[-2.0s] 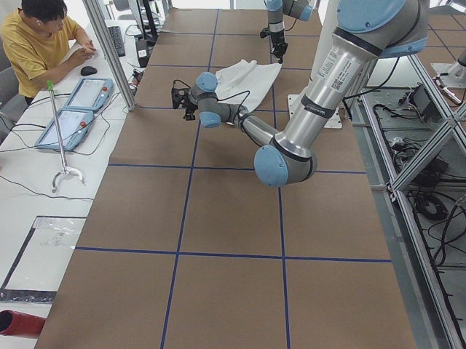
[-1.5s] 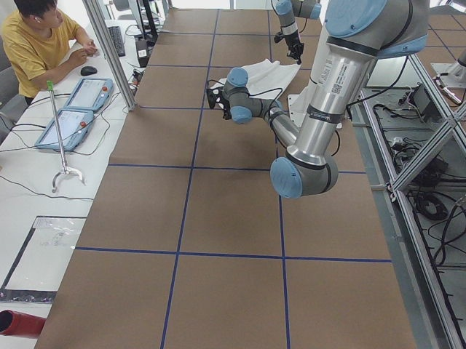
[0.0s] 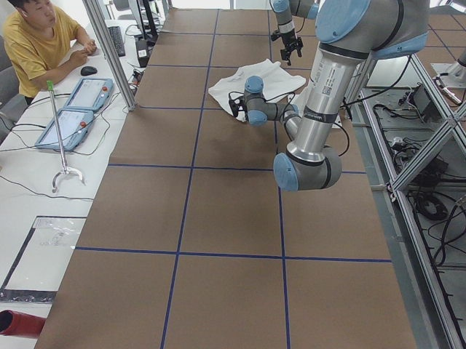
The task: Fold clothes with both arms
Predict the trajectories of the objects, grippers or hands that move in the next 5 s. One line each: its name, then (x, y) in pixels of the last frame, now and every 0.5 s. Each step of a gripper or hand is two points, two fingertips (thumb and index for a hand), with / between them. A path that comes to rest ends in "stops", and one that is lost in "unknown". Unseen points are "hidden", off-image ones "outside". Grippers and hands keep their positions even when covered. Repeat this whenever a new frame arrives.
white shirt: (255, 88) (255, 88) (255, 88) (255, 88) (255, 88) (254, 88) (249, 91) (238, 96) (224, 102) (211, 107) (210, 107)
robot's left gripper: (247, 119)/(246, 116) (243, 119)/(243, 119) (237, 119)/(237, 119) (238, 123)/(236, 114) (242, 123)/(239, 114) (245, 119)/(245, 117) (236, 118)/(235, 118) (201, 127)/(201, 127) (168, 118)/(168, 117) (161, 116)/(162, 111) (169, 124)/(172, 113)
robot's right gripper: (290, 66)/(300, 58) (287, 65)/(297, 57) (285, 64)/(295, 57) (281, 63)/(292, 56) (276, 62)/(287, 56) (275, 62)/(287, 56) (272, 60)/(283, 55) (266, 58)/(278, 53) (256, 54)/(268, 51) (246, 56)/(258, 54) (237, 70)/(248, 68)

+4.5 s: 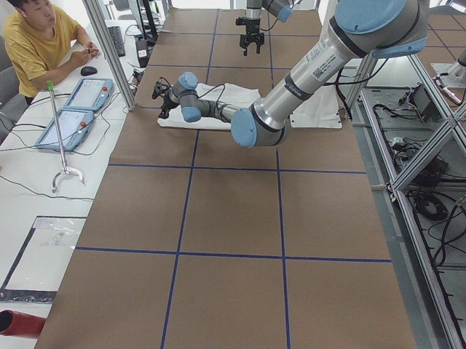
human hand on the left: (89, 50)/(93, 52) (88, 50)/(92, 53) (87, 51)/(91, 53) (86, 51)/(90, 53) (86, 51)/(90, 54) (86, 52)/(90, 54) (86, 51)/(90, 53) (86, 51)/(90, 53) (85, 50)/(88, 51) (84, 47)/(85, 47) (82, 45)/(82, 43)
human hand on the right: (90, 49)/(94, 55) (88, 49)/(92, 54) (86, 49)/(90, 54) (85, 48)/(87, 52) (83, 47)/(82, 47) (82, 46)/(79, 44) (83, 47)/(80, 45) stops
robot's left gripper: (161, 116)/(162, 111) (169, 124)/(172, 113) (177, 128)/(180, 116) (178, 128)/(181, 116) (179, 128)/(181, 116) (180, 129)/(182, 117) (181, 127)/(183, 115) (182, 125)/(184, 113) (190, 130)/(192, 118) stops
robot's right gripper: (246, 56)/(258, 54) (237, 70)/(248, 68) (241, 87)/(247, 81) (247, 94)/(247, 84) (251, 99)/(248, 87) (251, 101)/(247, 89) (253, 85)/(249, 73) (257, 78)/(252, 66) (249, 88)/(245, 76) (245, 98)/(242, 88) (250, 99)/(248, 93)

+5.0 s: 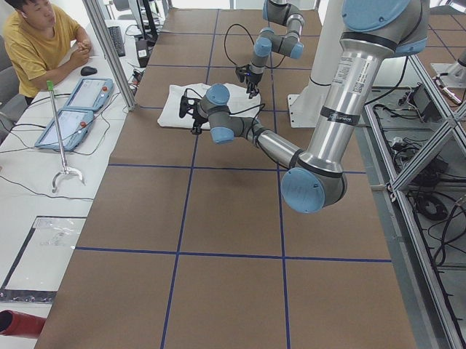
human hand on the left: (82, 45)/(82, 43) (85, 48)/(86, 48) (87, 51)/(90, 53) (80, 49)/(83, 48) (77, 47)/(81, 48) (75, 46)/(79, 48) stops
human hand on the right: (82, 45)/(81, 48) (85, 47)/(88, 52) (88, 49)/(94, 56) stops
robot's right gripper: (250, 99)/(248, 93) (252, 96)/(251, 93) (255, 91)/(255, 91) (260, 86)/(260, 86) (262, 89)/(259, 81) (258, 89)/(263, 81) (255, 89)/(265, 84) (254, 89)/(265, 86) (255, 90)/(264, 87) (256, 91)/(262, 89) (259, 90)/(260, 90)

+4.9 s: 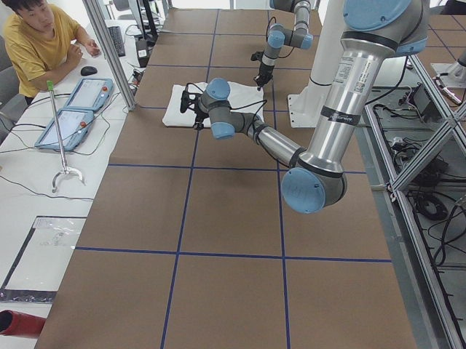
white shirt: (215, 106) (215, 106) (216, 106) (216, 106) (216, 106) (216, 106) (221, 106) (230, 106) (228, 106) (221, 108) (217, 108)
robot's left gripper: (195, 126)/(196, 114) (206, 119)/(205, 106) (240, 117)/(236, 104) (255, 126)/(250, 110) (263, 131)/(259, 118) (264, 131)/(261, 122) (263, 124)/(263, 124) (279, 110)/(279, 110) (279, 101)/(279, 100) (248, 94)/(248, 94) (214, 103)/(214, 102)
robot's right gripper: (259, 90)/(259, 90) (261, 91)/(261, 90) (262, 88)/(262, 88) (262, 88)/(263, 88) (262, 88)/(263, 88) (263, 88)/(263, 88) (263, 88)/(263, 88) (270, 86)/(271, 86) (270, 79)/(270, 79) (246, 72)/(247, 72) (218, 73)/(218, 73)

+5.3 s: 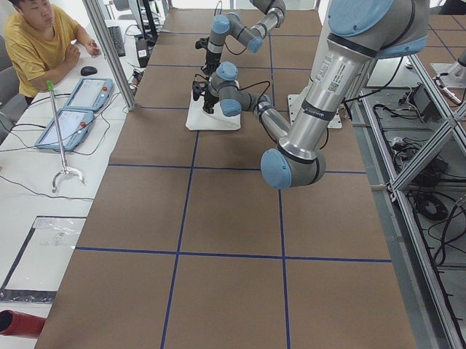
robot's left gripper: (204, 110)/(204, 110) (185, 121)/(185, 114) (172, 127)/(174, 119) (153, 153)/(158, 144) (138, 175)/(147, 164) (161, 188)/(173, 167) (170, 202)/(183, 180) (172, 204)/(184, 182) (174, 200)/(186, 178) (178, 204)/(189, 181) (183, 216)/(194, 193)
robot's right gripper: (208, 80)/(208, 79) (192, 74)/(199, 70) (187, 53)/(195, 47) (193, 24)/(196, 16) (207, 1)/outside (215, 6)/(215, 0) (219, 15)/(219, 9) (220, 15)/(220, 9) stops

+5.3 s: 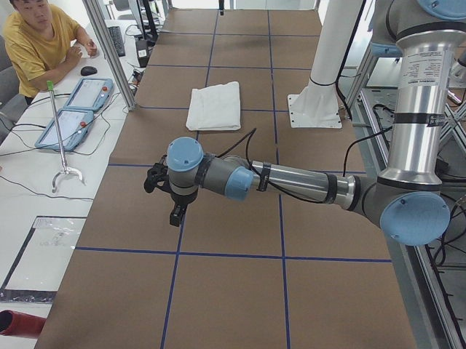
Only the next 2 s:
human hand on the right: (87, 49)/(91, 56) (85, 49)/(88, 55) (82, 47)/(83, 53) (80, 46)/(79, 51) (82, 46)/(83, 53)

